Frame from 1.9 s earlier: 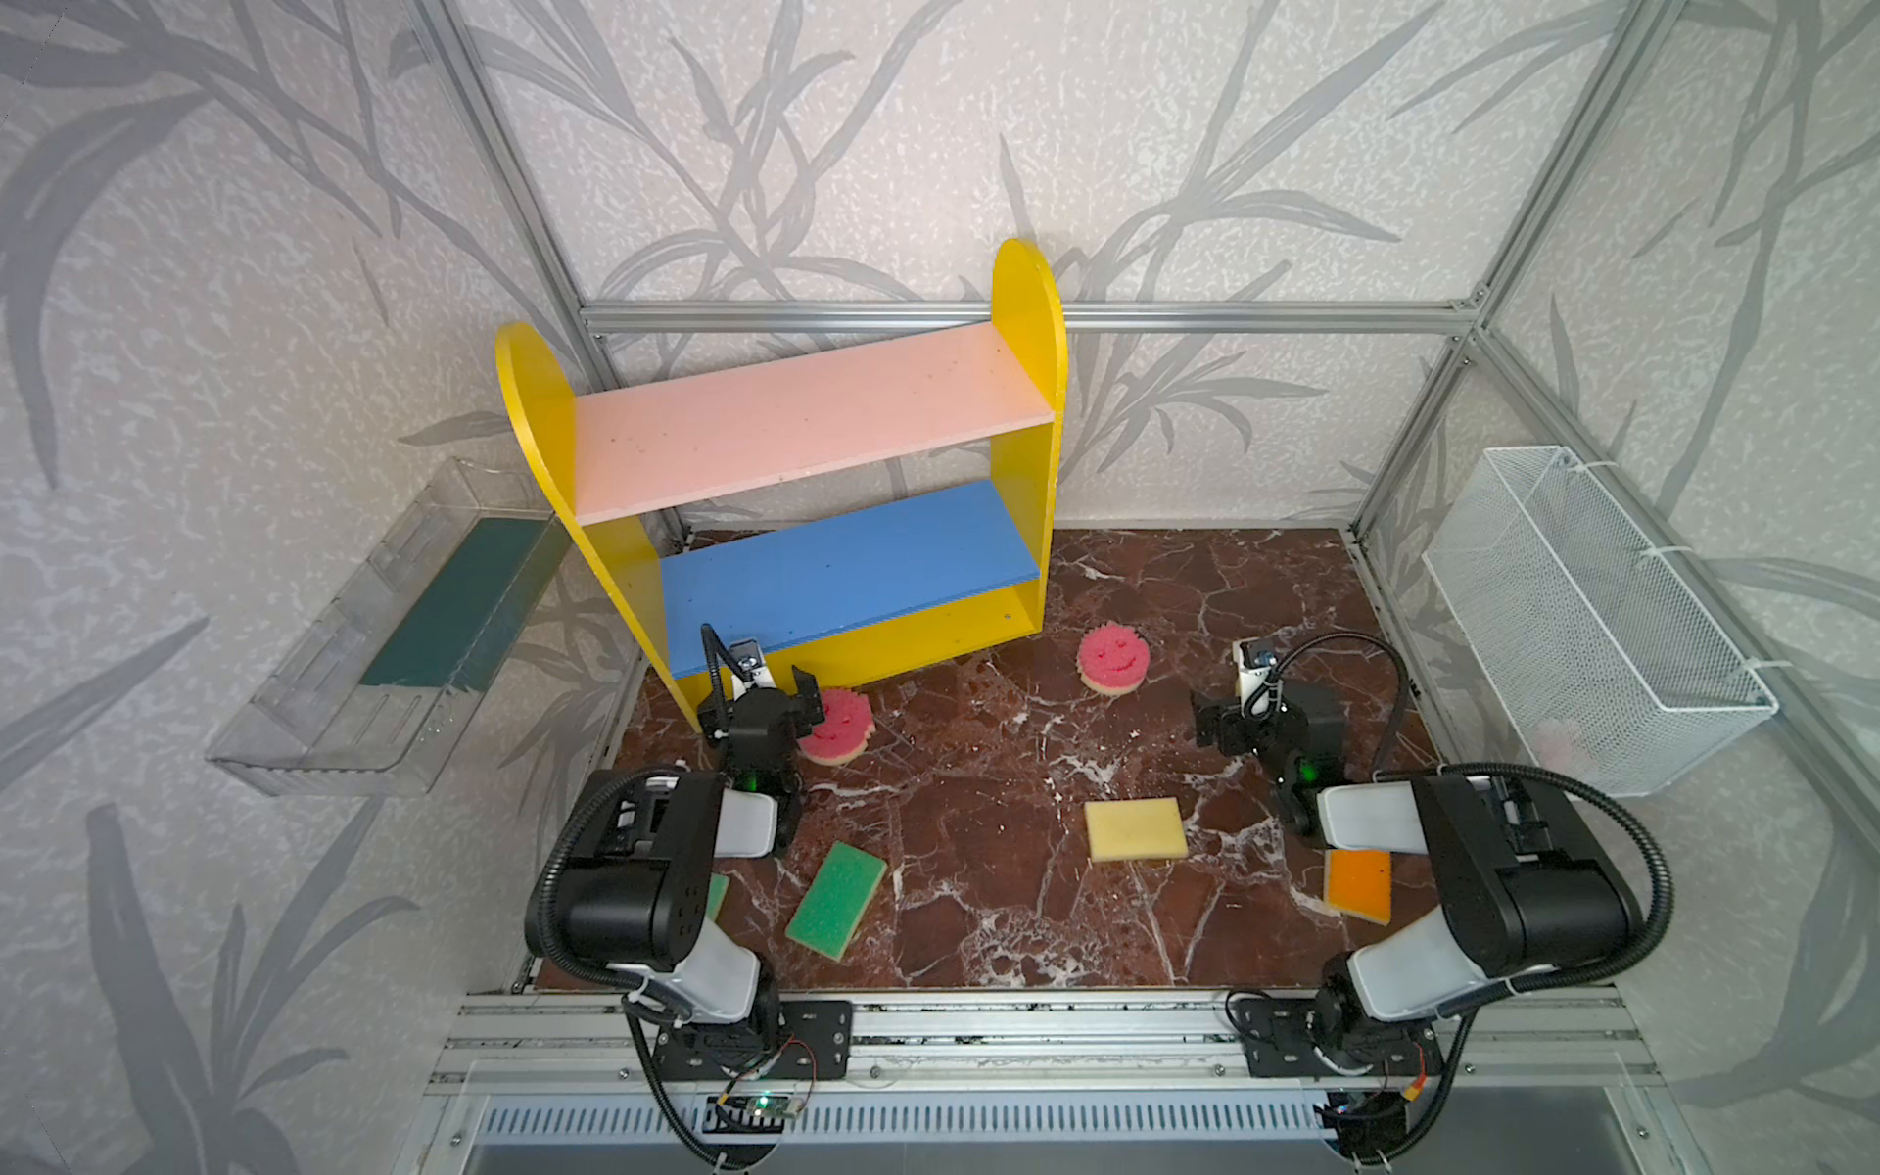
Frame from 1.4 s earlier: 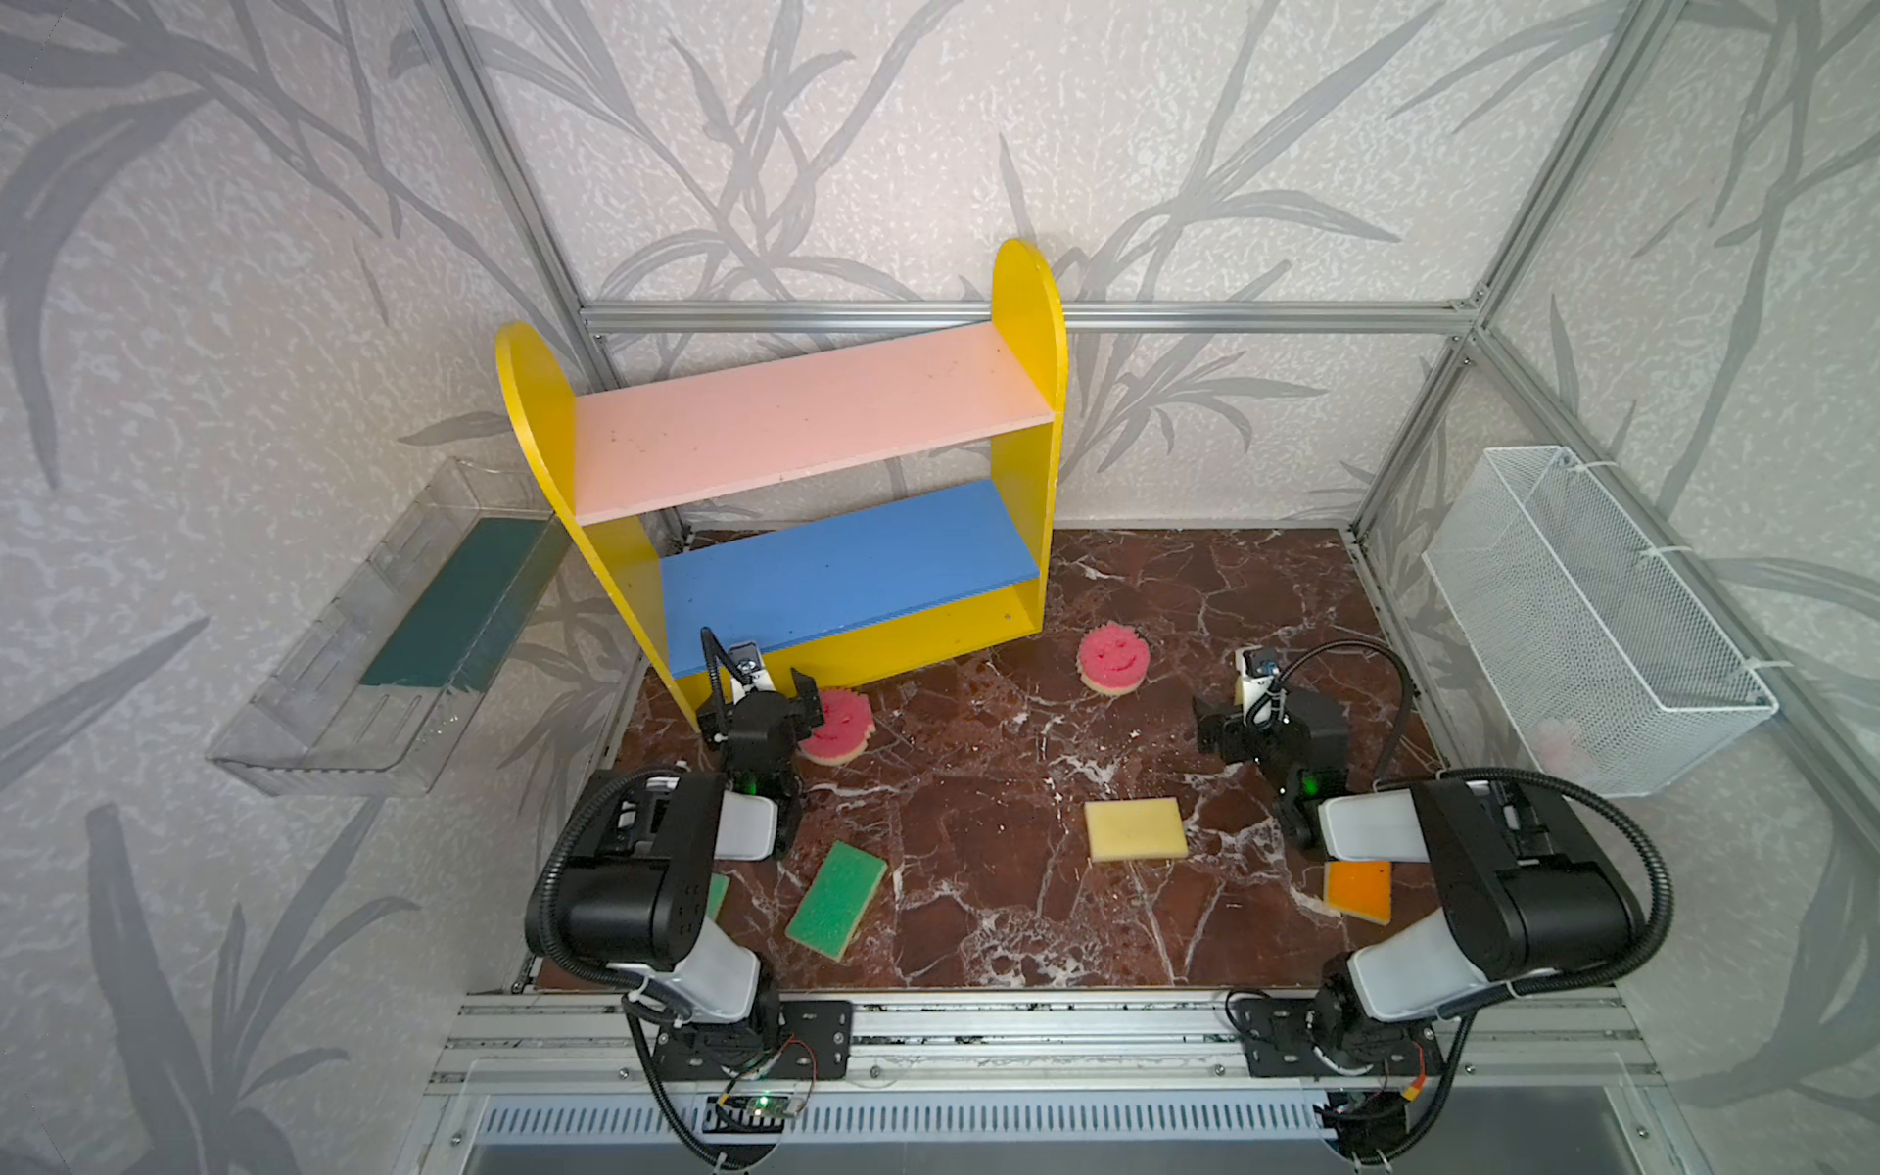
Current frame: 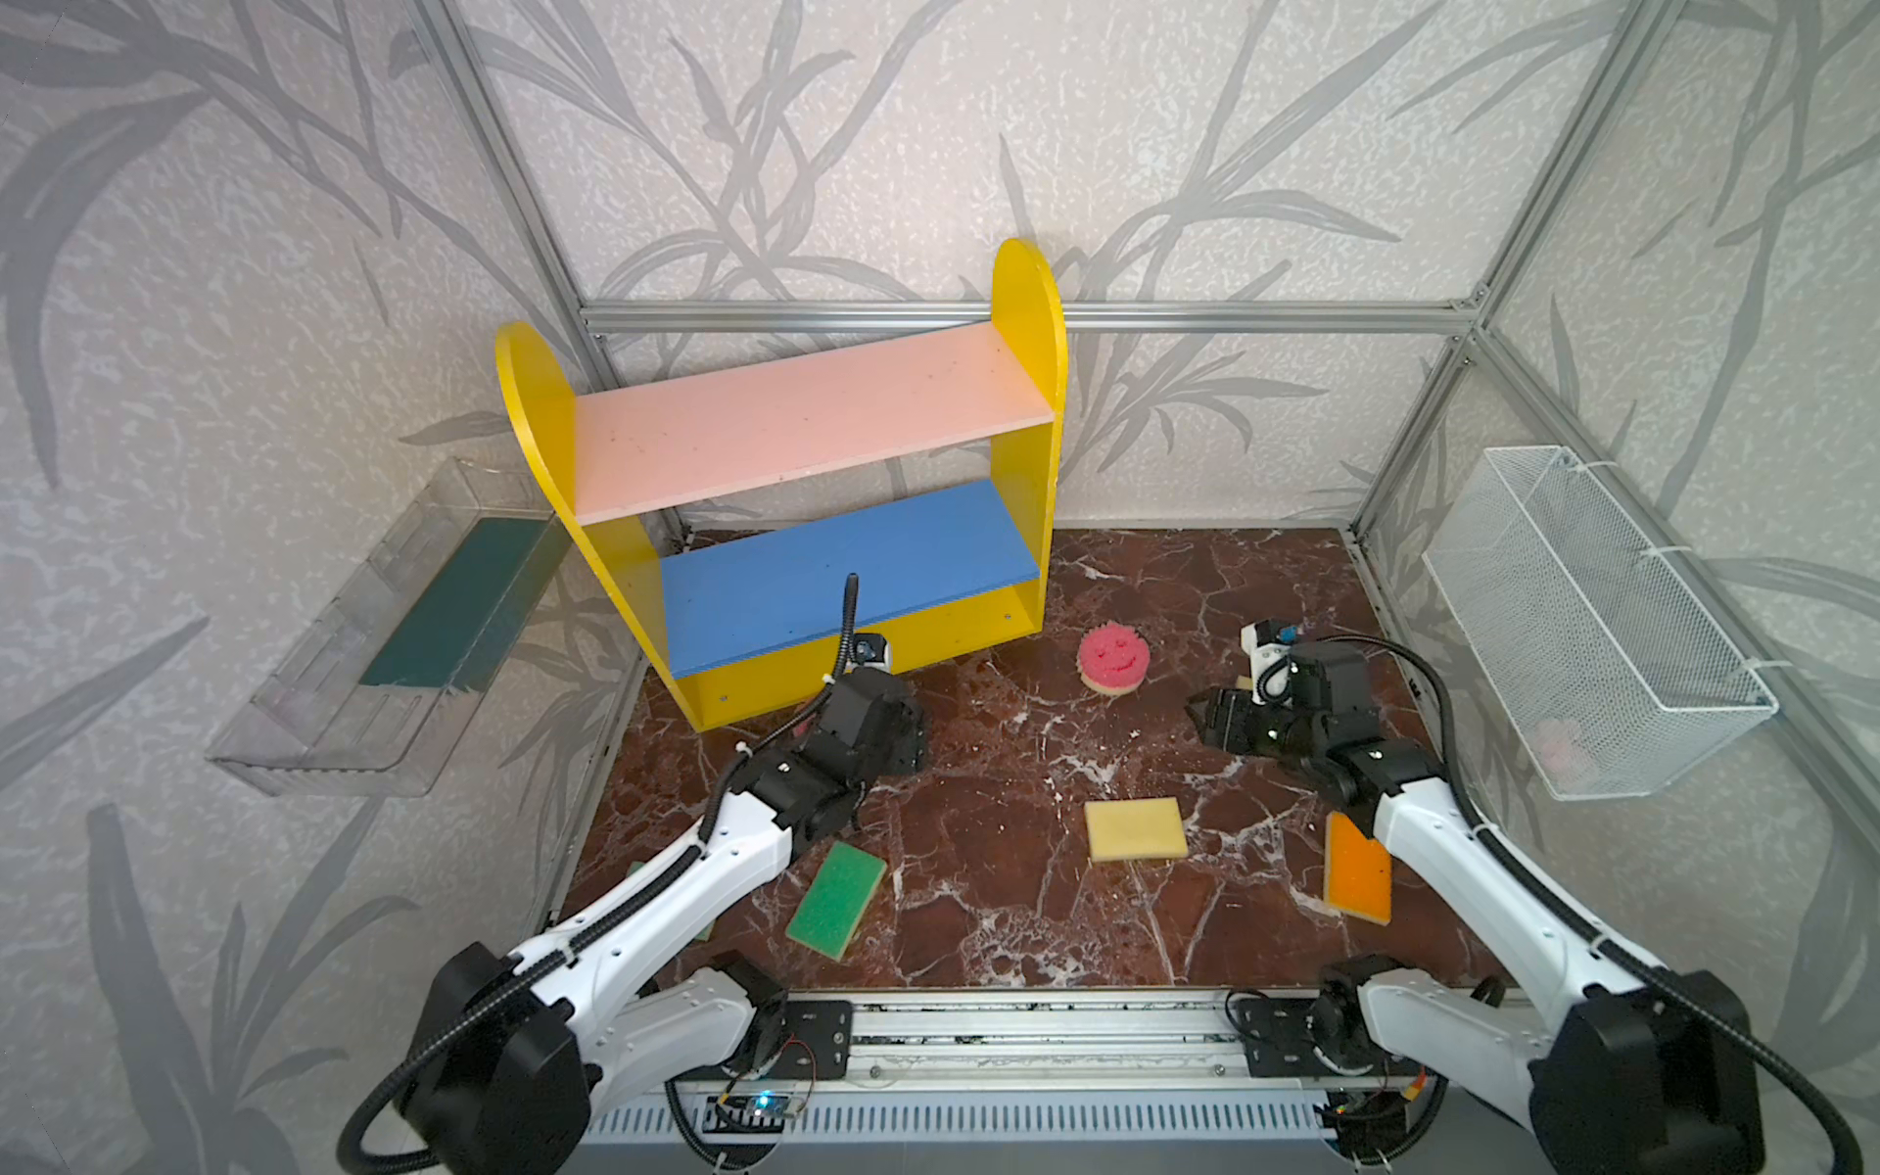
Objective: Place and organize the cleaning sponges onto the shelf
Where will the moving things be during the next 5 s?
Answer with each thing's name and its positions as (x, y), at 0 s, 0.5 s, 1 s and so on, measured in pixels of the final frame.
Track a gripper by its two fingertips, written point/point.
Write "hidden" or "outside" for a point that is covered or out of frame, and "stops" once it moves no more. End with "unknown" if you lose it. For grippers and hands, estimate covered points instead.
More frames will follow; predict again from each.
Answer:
yellow rectangular sponge: (1134, 828) (1134, 828) (1134, 828) (1126, 816) (1087, 751) (1047, 685) (1041, 677) (1034, 673) (1011, 555) (989, 437) (970, 379)
robot's left gripper: (861, 714)/(919, 718) (939, 706)/(999, 714) (955, 707)/(1022, 716) (957, 706)/(1024, 714) (958, 689)/(1021, 694) (982, 696)/(1030, 698) (992, 685)/(1015, 681) (1003, 678)/(1010, 675) (979, 603)/(987, 601) (943, 447)/(951, 443) (935, 389)/(941, 384)
robot's right gripper: (1186, 705)/(1225, 710) (1153, 786)/(1193, 787) (1164, 828)/(1188, 830) (1159, 825)/(1161, 825) (1123, 721)/(1125, 722) (1080, 690)/(1081, 690) (1066, 683)/(1067, 683) (1054, 674)/(1076, 676) (1124, 650)/(1158, 657) (1140, 662)/(1176, 670) (1132, 669)/(1167, 677)

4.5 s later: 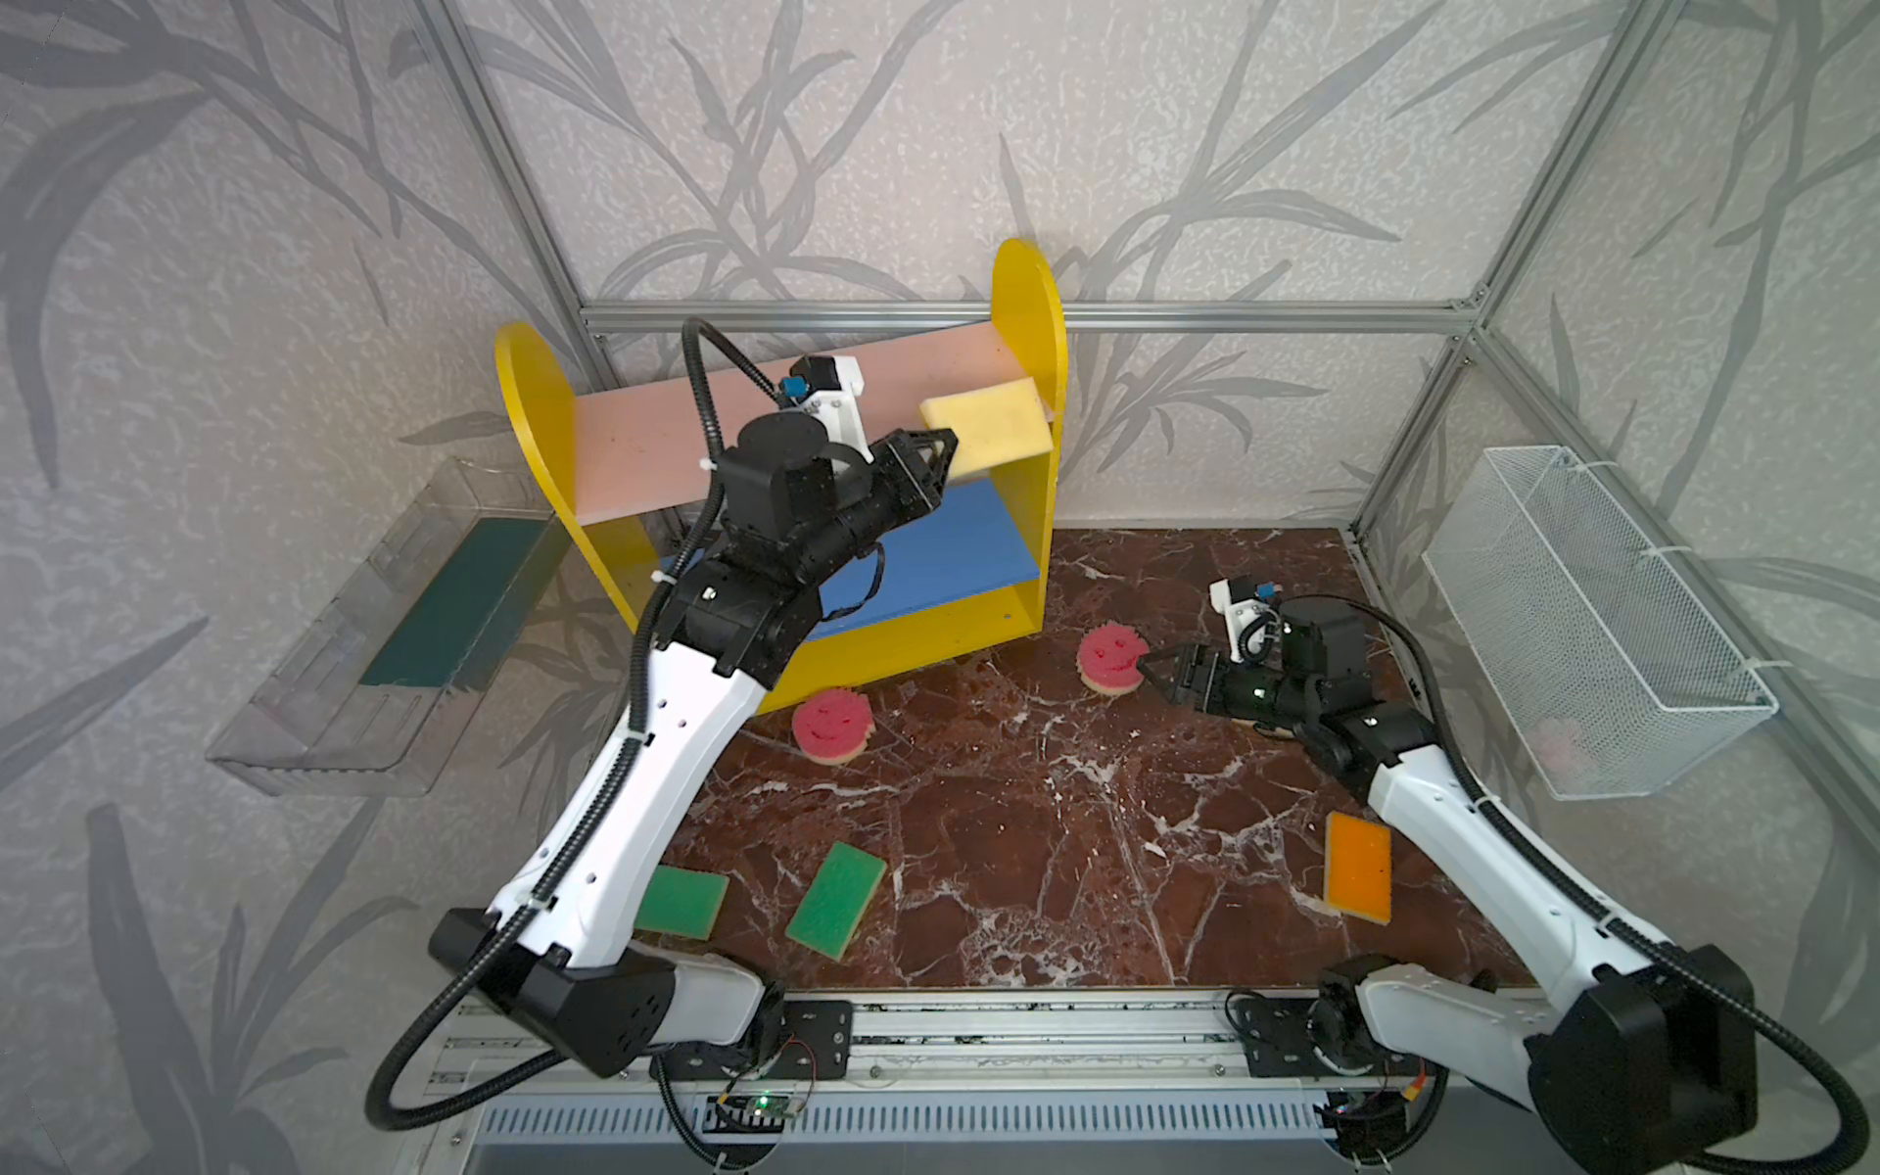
yellow rectangular sponge: (987, 429) (969, 376) (959, 368) (982, 379) (995, 385) (983, 390) (972, 393) stops
robot's left gripper: (942, 439)/(950, 434) (934, 390)/(940, 384) (935, 393)/(942, 385) (956, 402)/(990, 365) (1001, 407)/(1045, 369) (972, 416)/(1031, 367) (964, 412)/(1011, 360) (958, 422)/(995, 366) (959, 429)/(990, 370) stops
robot's right gripper: (1139, 662)/(1176, 671) (1131, 669)/(1167, 677) (1128, 674)/(1163, 682) (1128, 678)/(1163, 686) (1128, 678)/(1163, 686) (1128, 678)/(1163, 686) (1124, 621)/(1147, 626) (1057, 493)/(1069, 497) (1008, 458)/(1010, 459) (977, 463)/(980, 464) (964, 448)/(967, 450)

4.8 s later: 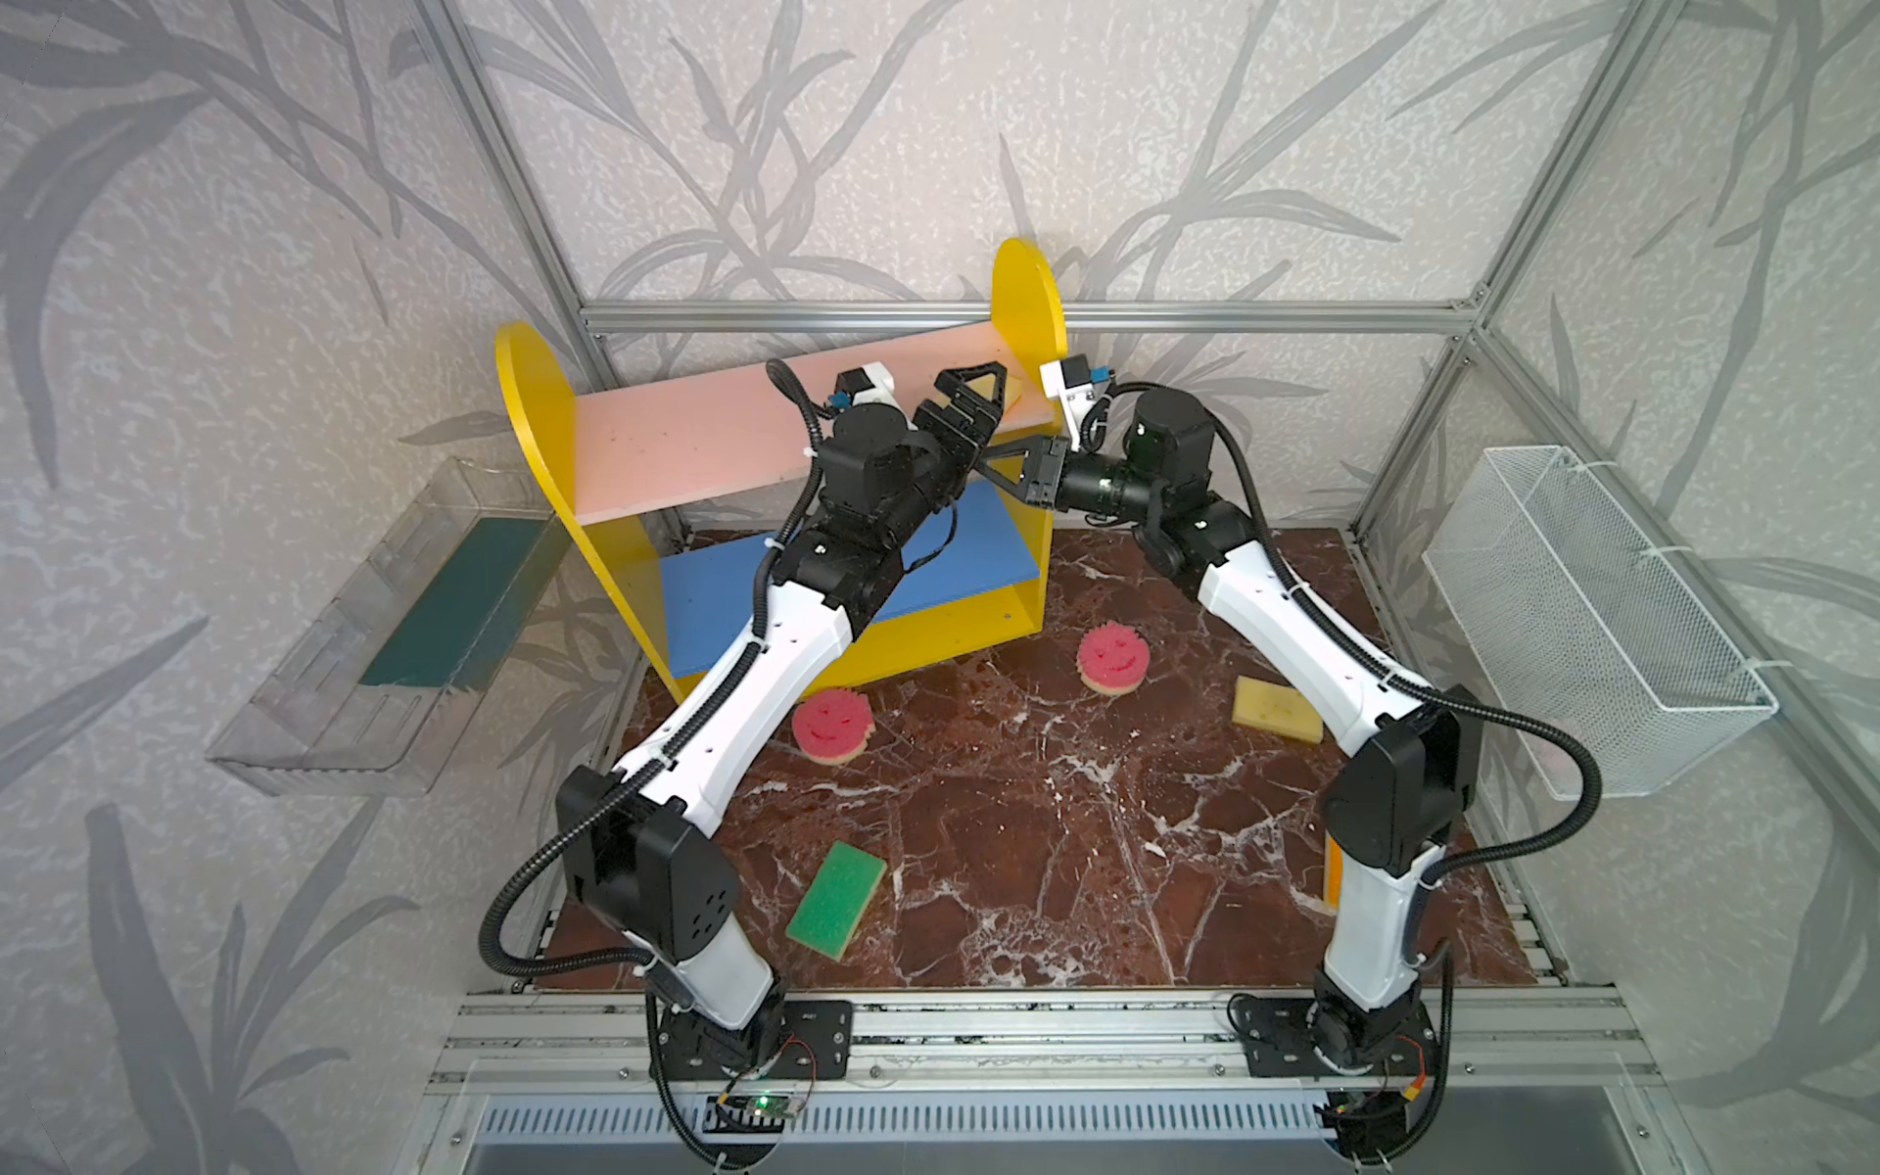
yellow rectangular sponge: (963, 400) (968, 396) (973, 392) (976, 391) (977, 391) (978, 391) (987, 384) (999, 375) stops
robot's left gripper: (968, 427)/(997, 366) (969, 466)/(1000, 407) (942, 465)/(974, 406) (908, 416)/(951, 381) (927, 389)/(976, 368) (924, 416)/(982, 397) (957, 414)/(1014, 396) (982, 401)/(1037, 379) (959, 422)/(1030, 397) (1005, 589)/(1076, 591) (1006, 681)/(1071, 686)
robot's right gripper: (970, 457)/(973, 459) (966, 441)/(968, 442) (981, 426)/(986, 429) (994, 456)/(1012, 465) (1054, 545)/(1079, 540) (1085, 629)/(1120, 615) (1089, 631)/(1126, 615) (1092, 638)/(1129, 622) (1117, 638)/(1165, 631) (1265, 640)/(1305, 667) (1298, 696)/(1322, 720)

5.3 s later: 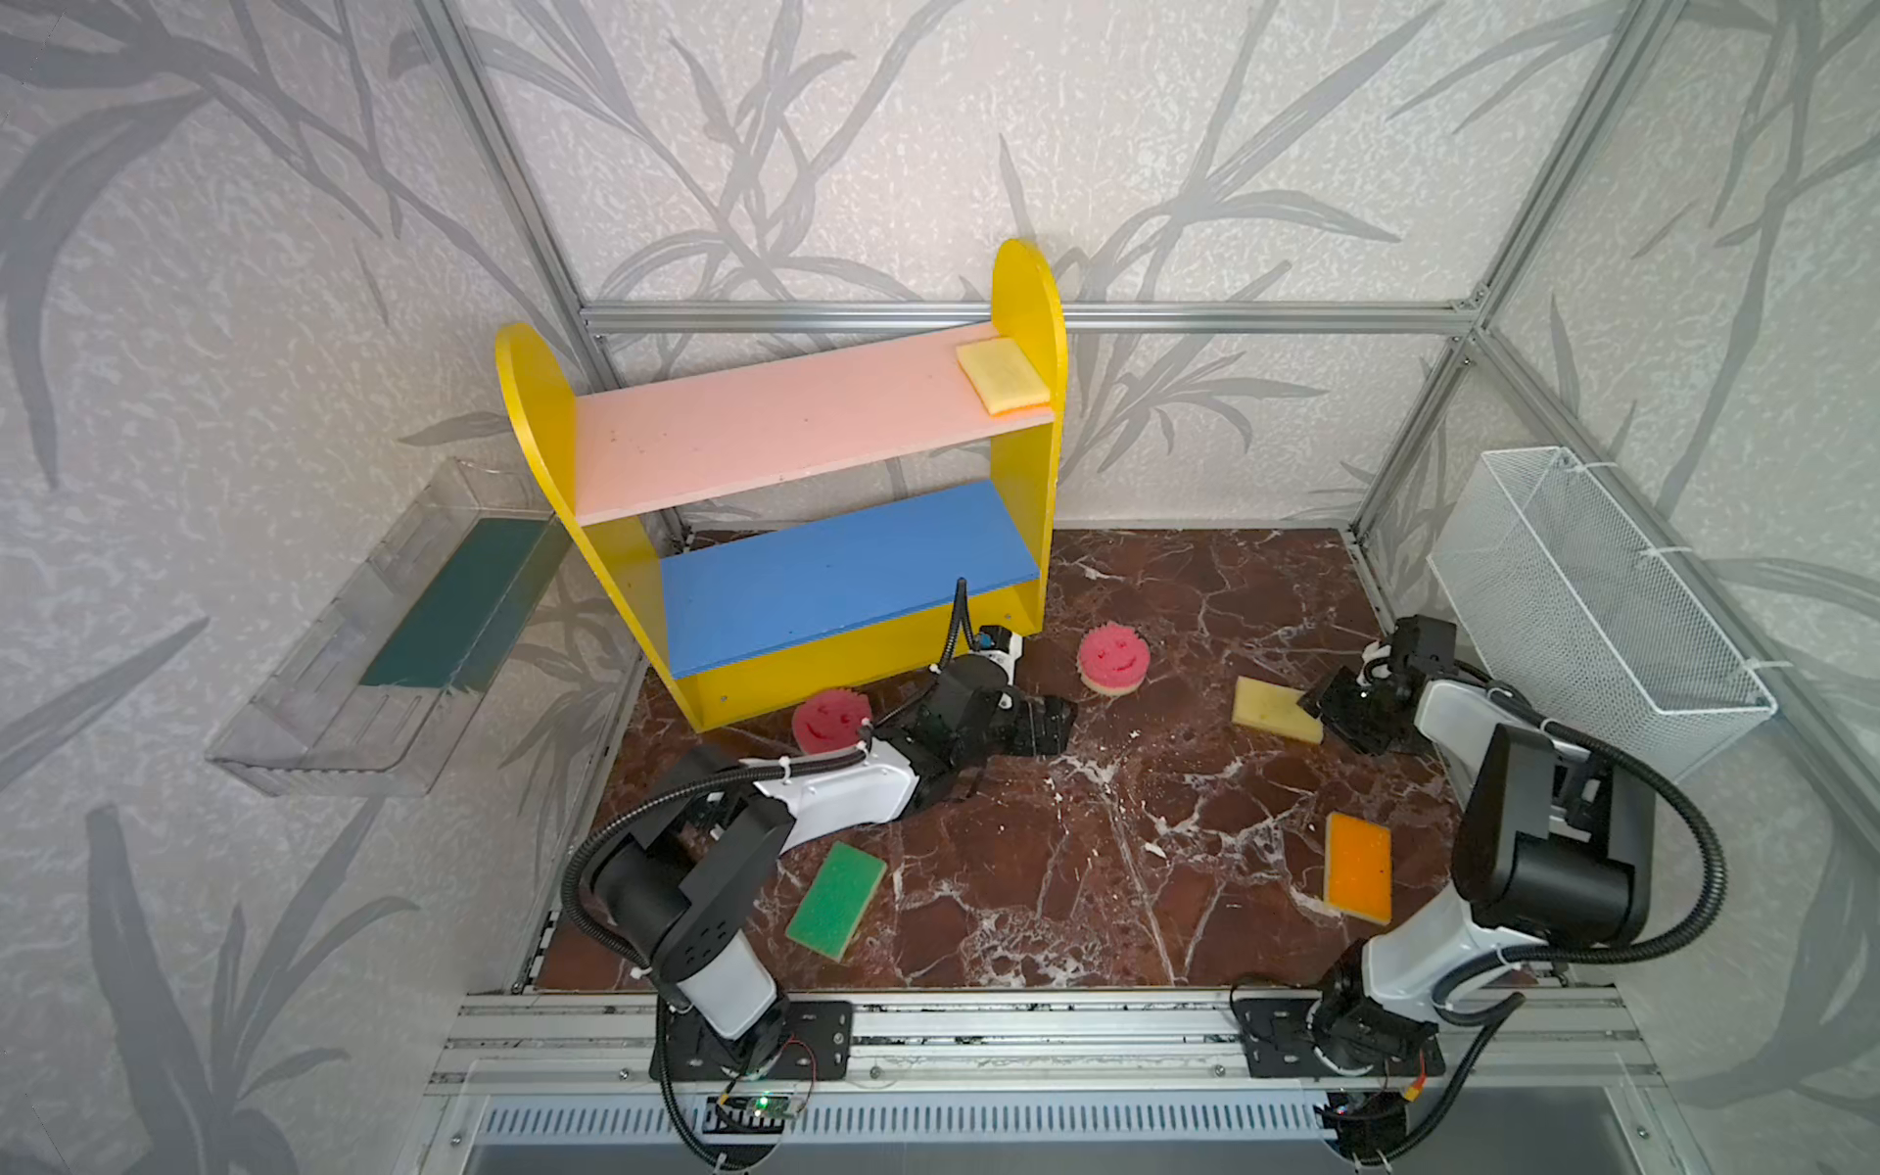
yellow rectangular sponge: (1278, 708) (1274, 702) (1219, 680) (1141, 661) (1097, 663) (1078, 658) (1057, 637) (979, 538) (902, 390) (908, 371) (913, 388)
robot's left gripper: (1015, 704)/(1076, 709) (1018, 692)/(1078, 697) (1005, 694)/(1060, 691) (1028, 687)/(1061, 684) (1034, 691)/(1063, 686) (1046, 678)/(1060, 674) (1026, 658)/(1030, 656) (945, 570)/(947, 569) (858, 419)/(859, 418) (885, 410)/(888, 406) (868, 418)/(902, 376)
robot's right gripper: (1301, 702)/(1326, 724) (1307, 717)/(1319, 727) (1249, 700)/(1254, 703) (1170, 664)/(1175, 666) (1134, 663)/(1139, 664) (1125, 664)/(1130, 664) (1106, 658)/(1147, 661) (1155, 628)/(1201, 635) (1145, 633)/(1190, 641) stops

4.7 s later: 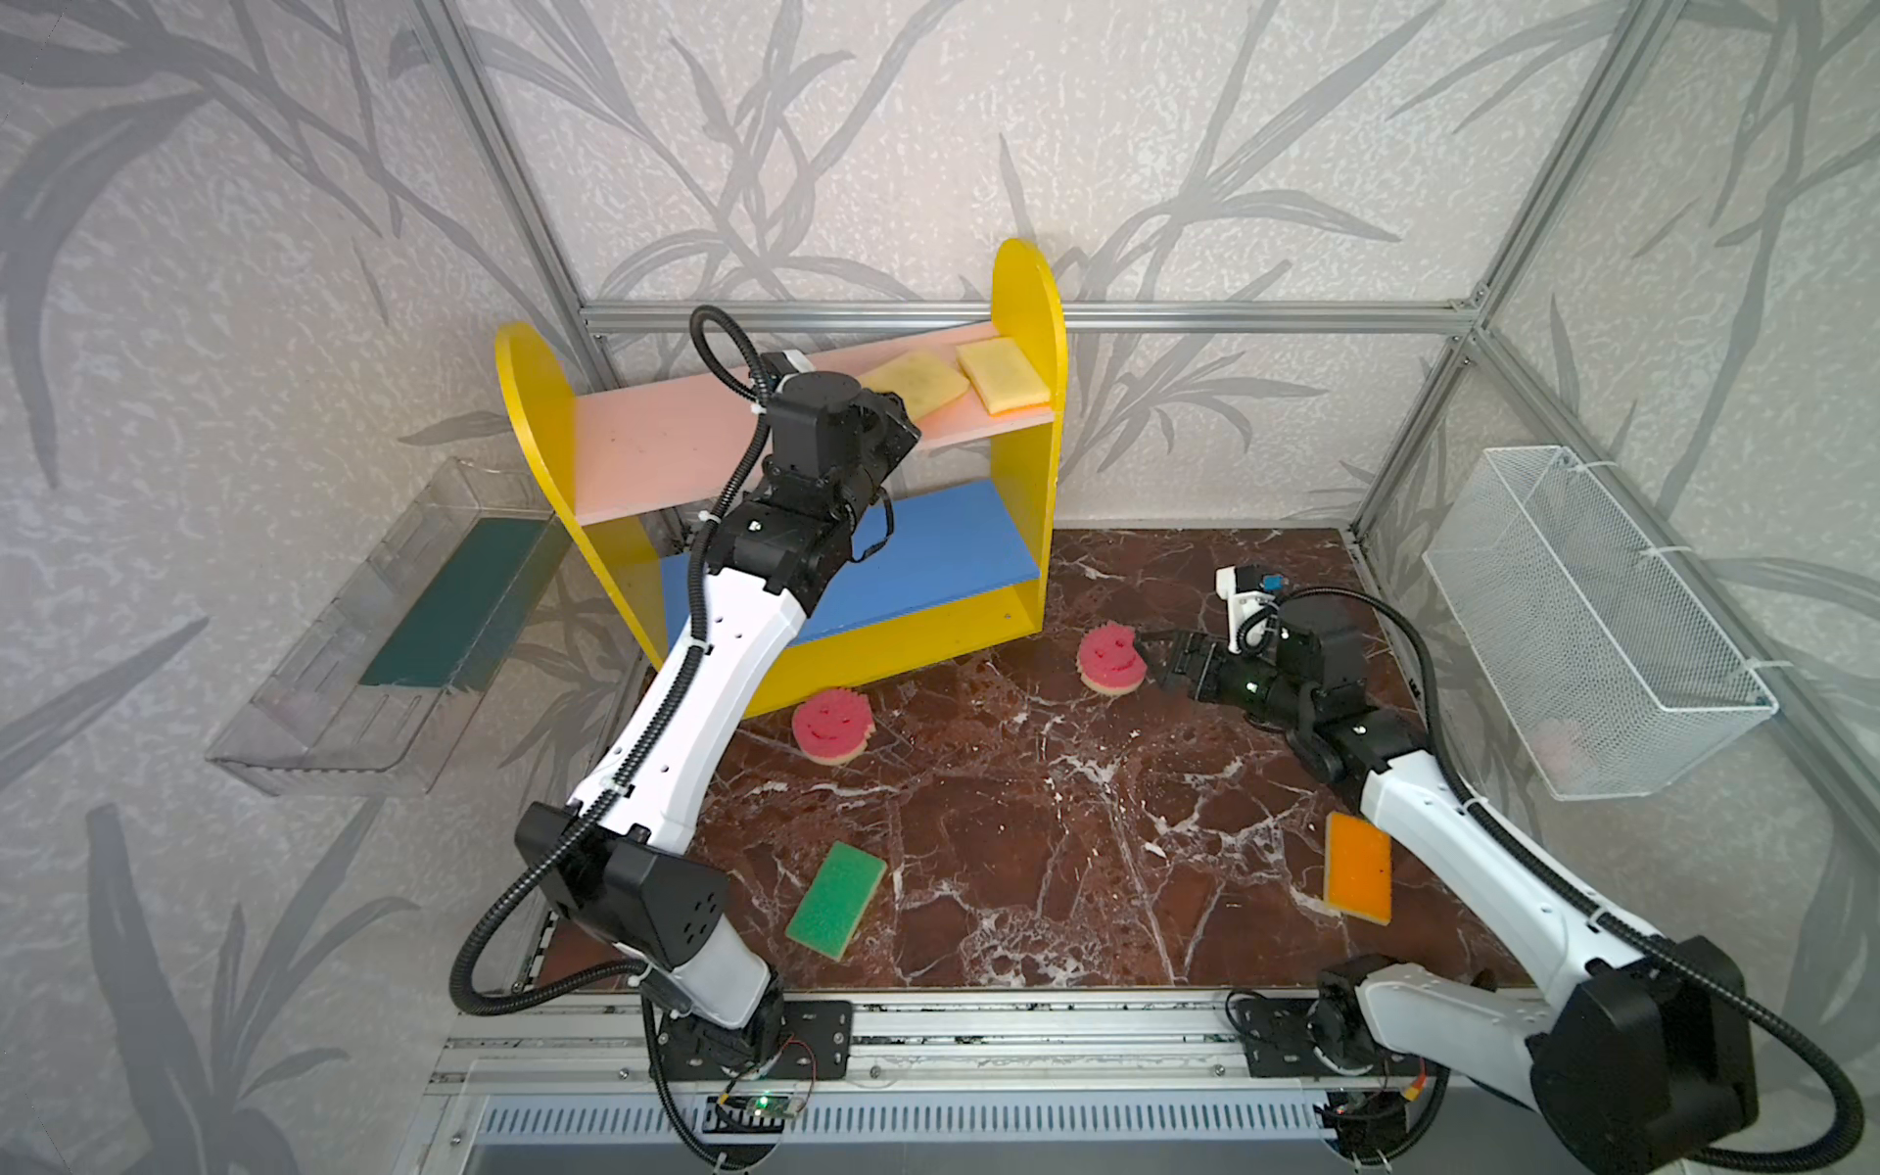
robot's left gripper: (880, 412)/(894, 395) (862, 424)/(904, 372) (839, 370)/(871, 346) (825, 371)/(872, 348) (831, 383)/(876, 360) (844, 393)/(887, 370) (871, 422)/(914, 403) (895, 426)/(938, 407) (905, 405)/(947, 384) (910, 405)/(951, 383) (922, 415)/(964, 393)
robot's right gripper: (1136, 640)/(1181, 648) (1136, 643)/(1181, 651) (1137, 644)/(1179, 650) (1124, 649)/(1166, 650) (1076, 603)/(1117, 585) (1054, 578)/(1097, 561) (1054, 574)/(1097, 558) (1054, 573)/(1097, 558) (1055, 573)/(1099, 557) (1064, 574)/(1108, 560) (1096, 577)/(1141, 567)

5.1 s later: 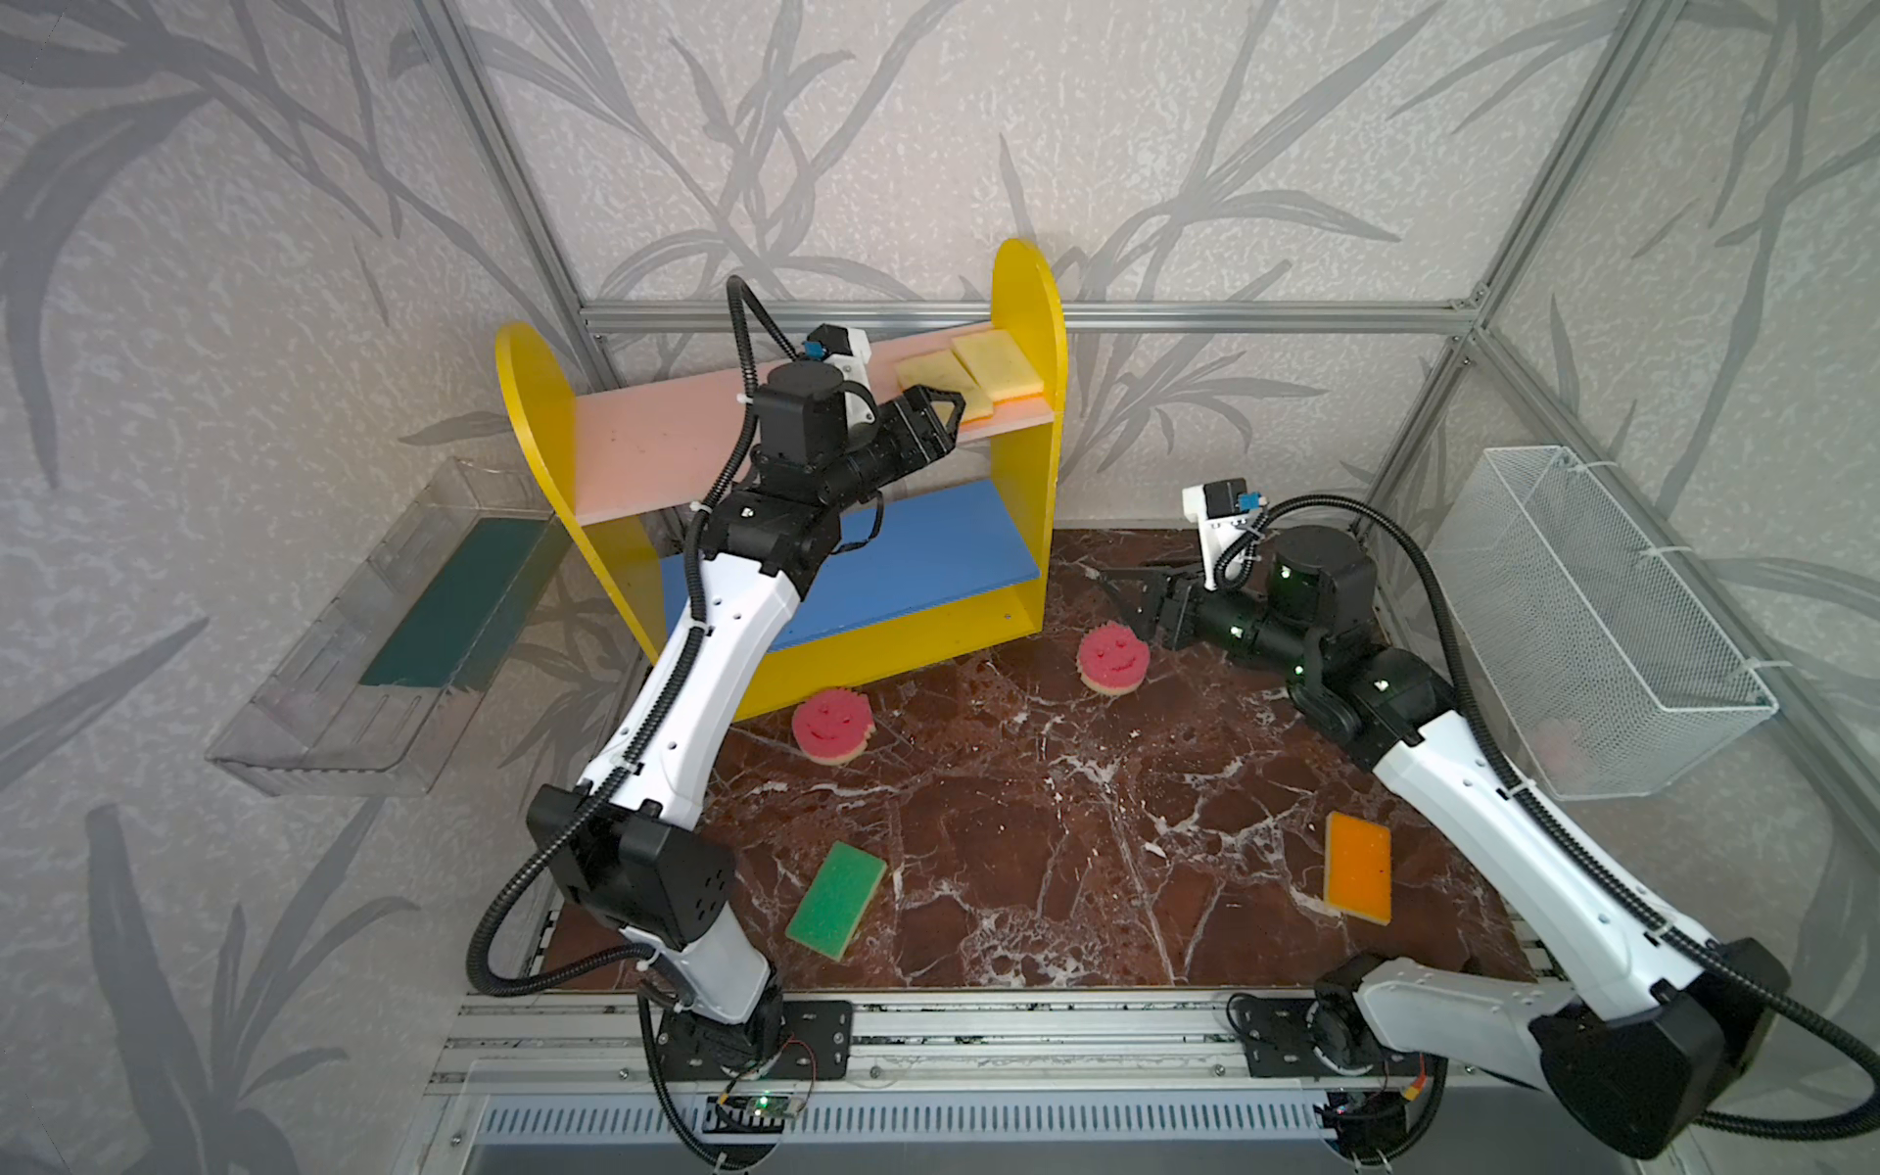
robot's left gripper: (914, 419)/(958, 396) (850, 497)/(899, 475) (827, 616)/(887, 588) (835, 655)/(894, 629) (843, 665)/(903, 640) (851, 669)/(912, 646) (881, 683)/(948, 669) (938, 724)/(1007, 723) (957, 768)/(1020, 766) (970, 773)/(1030, 768) (972, 770)/(1032, 765)
robot's right gripper: (1100, 577)/(1137, 569) (1056, 518)/(1057, 518) (970, 474)/(972, 473) (940, 450)/(942, 449) (935, 438)/(936, 438) (939, 436)/(941, 435) (978, 538)/(1011, 525) (1189, 663)/(1239, 676) (1274, 742)/(1332, 776) (1309, 786)/(1362, 823) (1308, 796)/(1334, 813)

